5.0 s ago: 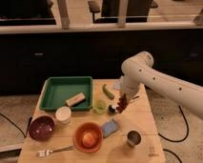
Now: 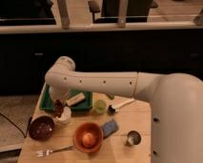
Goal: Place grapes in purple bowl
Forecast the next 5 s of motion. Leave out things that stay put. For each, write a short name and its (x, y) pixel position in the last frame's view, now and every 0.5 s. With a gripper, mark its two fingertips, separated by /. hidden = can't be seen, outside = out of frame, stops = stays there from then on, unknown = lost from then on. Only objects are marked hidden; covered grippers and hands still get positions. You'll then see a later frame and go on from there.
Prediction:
bunch of red grapes: (58, 108) (57, 110) (55, 112) (54, 114) (52, 115) (50, 117) (49, 119) (47, 120) (45, 122) (44, 124) (42, 126)
robot's right gripper: (58, 104)/(57, 103) (52, 107)/(51, 107) (48, 109)/(47, 109) (47, 111)/(45, 111) (45, 113)/(43, 113) (44, 115)/(42, 115) (43, 117)/(42, 116) (43, 118)/(41, 118) (42, 119)/(40, 119) (42, 120)/(40, 120) (42, 121)/(40, 120)

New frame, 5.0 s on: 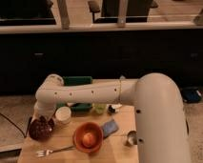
robot's right gripper: (42, 121)/(40, 120) (42, 121)/(39, 121) (42, 122)/(40, 121) (43, 122)/(40, 121) (43, 122)/(40, 121) (44, 122)/(40, 121) (44, 123)/(40, 121) (45, 123)/(41, 122) (46, 123)/(42, 122) stops

